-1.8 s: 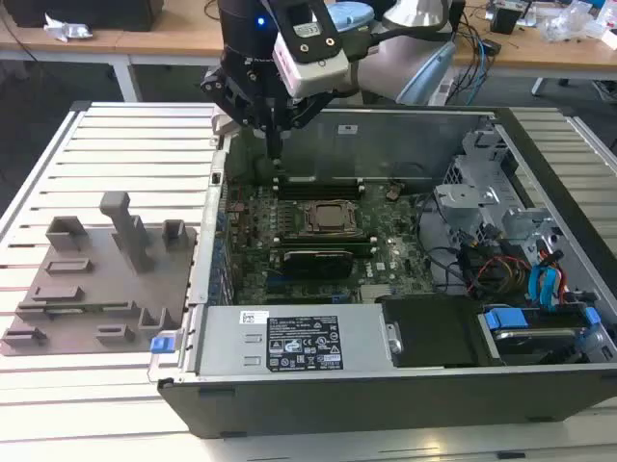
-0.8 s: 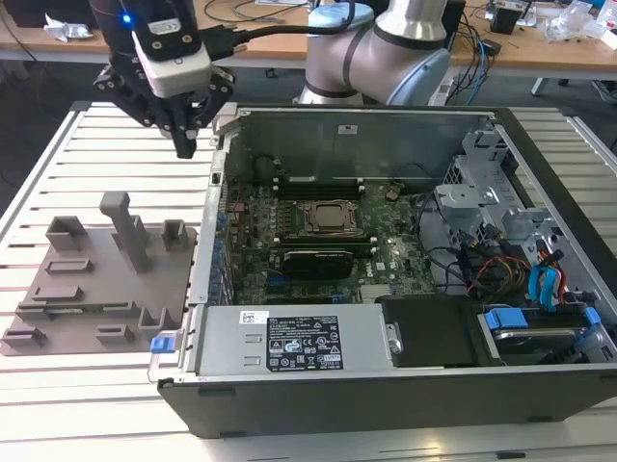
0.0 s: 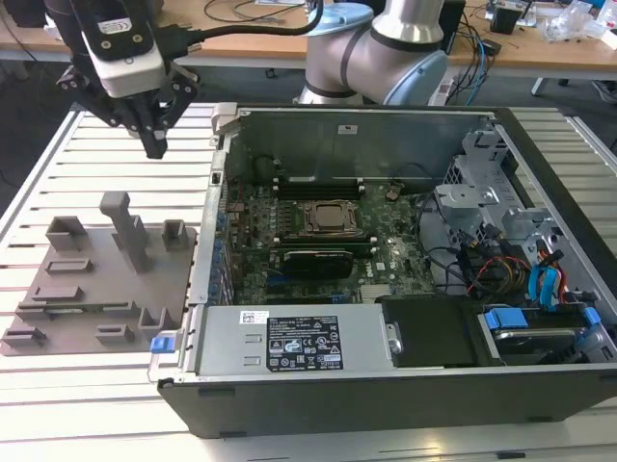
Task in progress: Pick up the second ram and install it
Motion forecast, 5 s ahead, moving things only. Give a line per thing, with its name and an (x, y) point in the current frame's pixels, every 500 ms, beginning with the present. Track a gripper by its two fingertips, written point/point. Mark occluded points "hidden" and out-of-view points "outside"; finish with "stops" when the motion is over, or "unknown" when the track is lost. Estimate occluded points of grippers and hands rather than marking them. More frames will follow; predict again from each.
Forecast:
gripper: (159, 155)/(159, 155) (137, 160)/(136, 160) (121, 170)/(120, 170) (103, 195)/(102, 194) (91, 214)/(90, 214) (80, 224)/(80, 224) (74, 240)/(73, 240) (74, 248)/(74, 248) (70, 255)/(70, 255) (67, 263)/(66, 263) (68, 272)/(67, 272)

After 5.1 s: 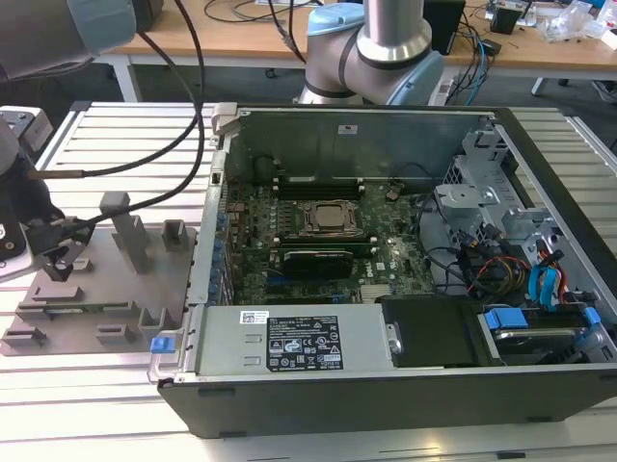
gripper: (68, 273)/(68, 273) (71, 282)/(71, 282) (73, 286)/(73, 286) (73, 286)/(73, 286) (73, 286)/(72, 286) (72, 287)/(71, 287) stops

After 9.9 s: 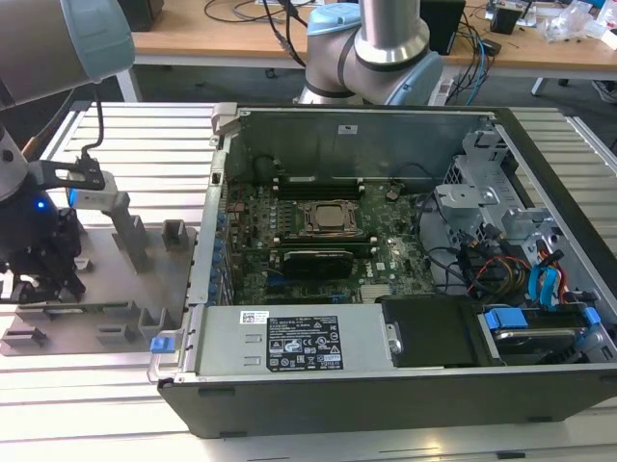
green RAM stick: (75, 309) (75, 309) (75, 309) (75, 309) (76, 310) (76, 311) (73, 307) (64, 298) (59, 291) (54, 285) (50, 279)
gripper: (80, 294)/(79, 296) (79, 294)/(75, 304) (83, 300)/(79, 310) (86, 304)/(82, 313) (85, 307)/(83, 310) (84, 308)/(83, 310) (84, 306)/(83, 309) (75, 296)/(74, 298) (69, 287)/(68, 290) (65, 282)/(64, 285) (61, 277)/(59, 279)

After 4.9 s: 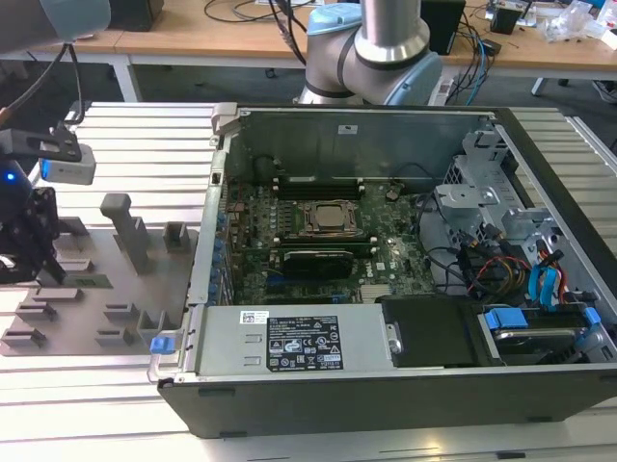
green RAM stick: (51, 281) (44, 272) (35, 261) (24, 246) (13, 231) (2, 216) (2, 203) (12, 204) (51, 205) (96, 205) (123, 205)
gripper: (62, 278)/(61, 280) (56, 271)/(55, 274) (50, 262)/(48, 265) (43, 254)/(42, 256) (29, 234)/(28, 236) (14, 209)/(13, 211) (8, 200)/(6, 203) (26, 201)/(25, 204) (62, 202)/(61, 204) (109, 203)/(108, 205) (141, 203)/(140, 205)

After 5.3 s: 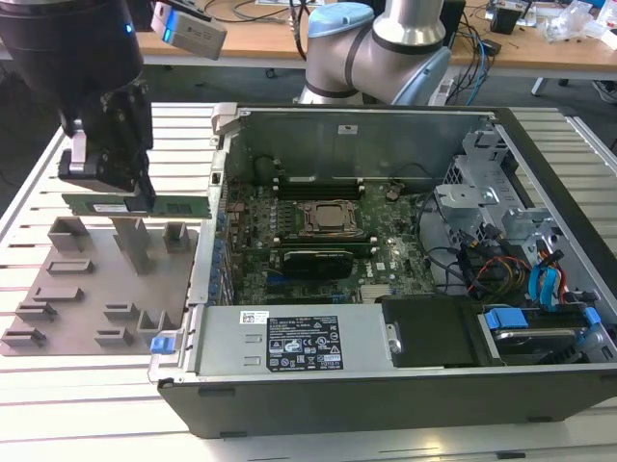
green RAM stick: (137, 205) (164, 206) (192, 206) (224, 205) (265, 204) (293, 202) (307, 199) (318, 196) (329, 192) (334, 192) (336, 194)
gripper: (155, 203)/(154, 205) (177, 203)/(176, 206) (200, 203)/(200, 206) (237, 203)/(237, 205) (271, 202)/(271, 205) (299, 200)/(299, 202) (314, 191)/(314, 193) (325, 193)/(325, 196) (333, 191)/(333, 193) (336, 191)/(336, 193) (339, 193)/(339, 195)

